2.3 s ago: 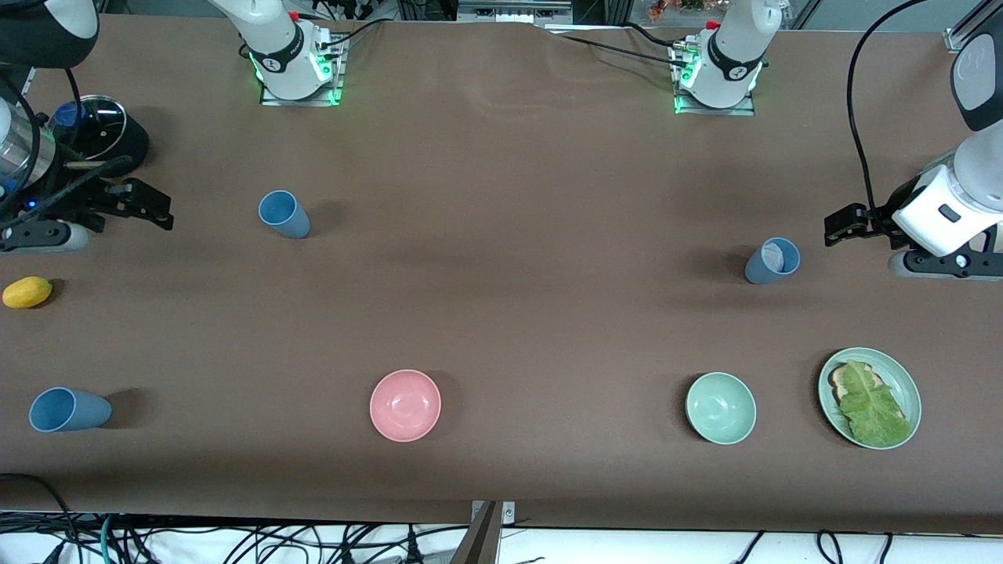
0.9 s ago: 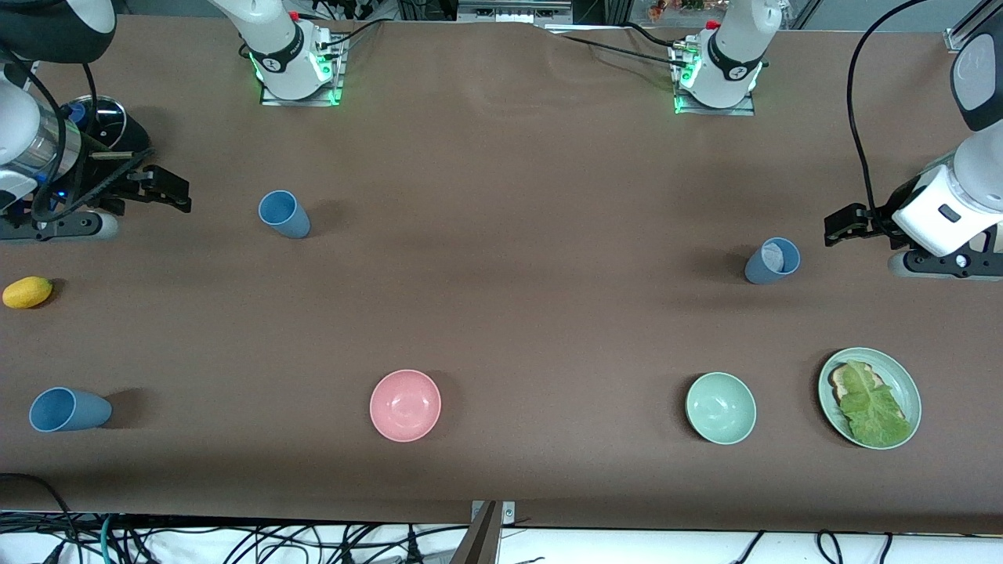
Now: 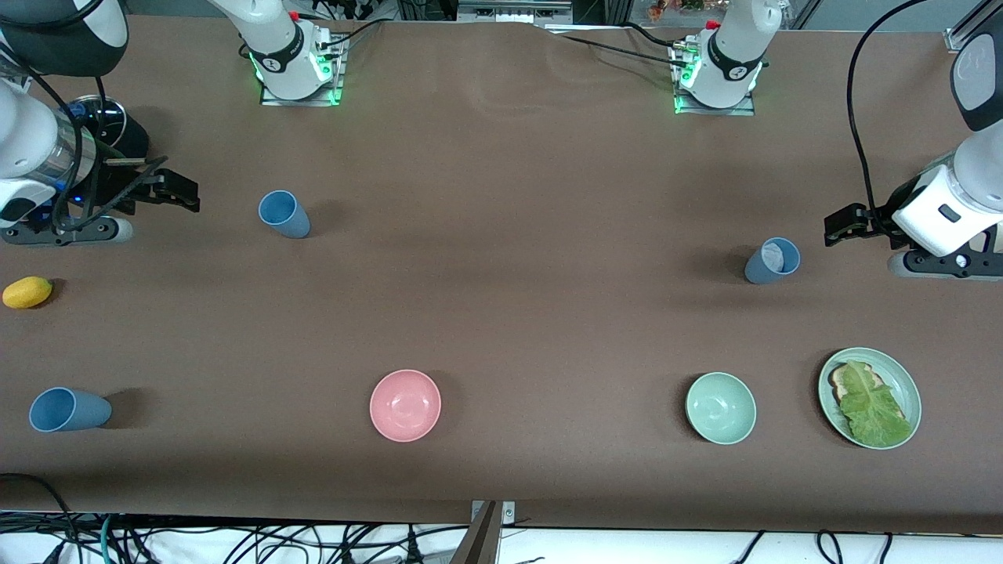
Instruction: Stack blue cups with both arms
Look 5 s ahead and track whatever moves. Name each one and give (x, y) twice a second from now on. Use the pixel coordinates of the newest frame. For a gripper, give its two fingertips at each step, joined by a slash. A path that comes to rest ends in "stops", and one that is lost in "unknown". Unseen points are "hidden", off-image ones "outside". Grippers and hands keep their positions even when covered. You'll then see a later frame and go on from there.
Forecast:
robot's left gripper: (829, 240)/(889, 242) (829, 240)/(889, 243) (815, 249)/(872, 251) (779, 267)/(830, 270) (754, 270)/(799, 272) (737, 263)/(780, 262) (739, 261)/(780, 259) (745, 260)/(762, 260) (759, 262)/(760, 262) (691, 263)/(691, 263) (561, 263)/(561, 262)
robot's right gripper: (136, 209)/(195, 207) (136, 209)/(195, 207) (136, 209)/(195, 206) (143, 207)/(201, 205) (180, 202)/(232, 200) (220, 201)/(264, 199) (227, 214)/(269, 214) (231, 222)/(271, 223) (236, 222)/(270, 223) (255, 222)/(258, 222) (248, 220)/(250, 220)

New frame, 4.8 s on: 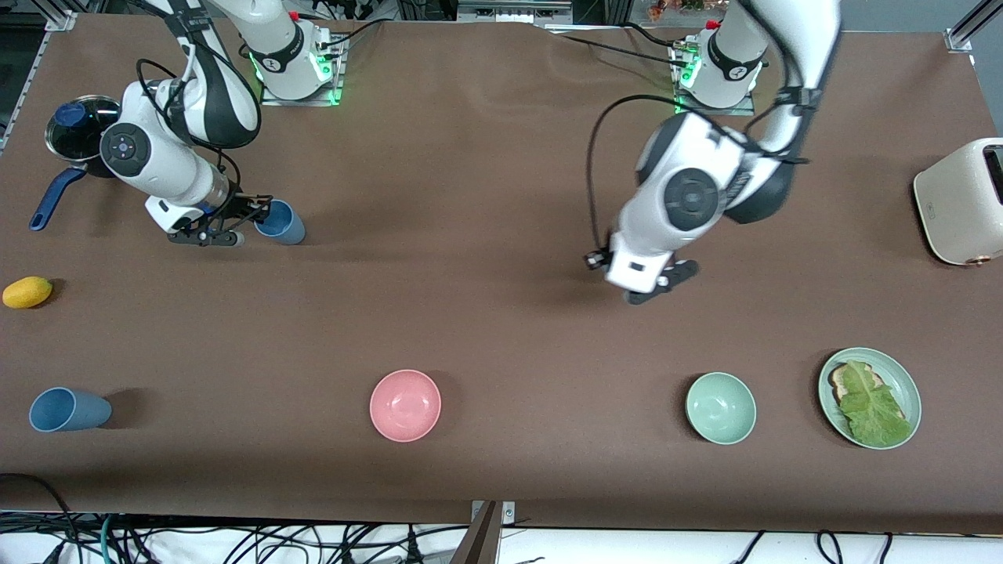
blue cup: (279, 222) (286, 229) (292, 235) (309, 240) (375, 248) (480, 254) (557, 255) (560, 257) (552, 265) (554, 270) (563, 271)
robot's left gripper: (604, 256)/(604, 256) (540, 279)/(540, 278) (535, 281)/(543, 277) (535, 299)/(570, 279) (641, 305)/(685, 286) (760, 310)/(808, 302) (813, 296)/(863, 293) (828, 279)/(882, 278) (846, 253)/(903, 253) (840, 237)/(898, 239) (846, 233)/(906, 236)
robot's right gripper: (256, 219)/(258, 219) (233, 222)/(235, 222) (254, 233)/(256, 233) (278, 239)/(281, 239) (351, 242)/(353, 243) (462, 243)/(465, 244) (542, 238)/(544, 239) (541, 240)/(543, 241) (531, 250)/(533, 251) (532, 251)/(534, 252) (514, 243)/(539, 259)

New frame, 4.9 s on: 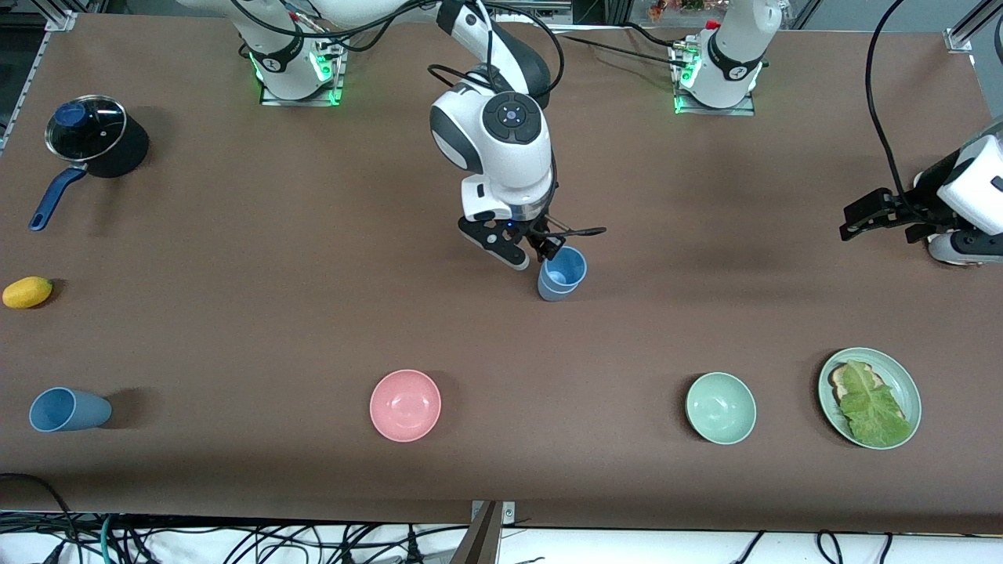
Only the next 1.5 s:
robot's right gripper: (519, 244)/(540, 258) (431, 249)/(475, 273) (290, 263)/(345, 274) (164, 232)/(220, 241)

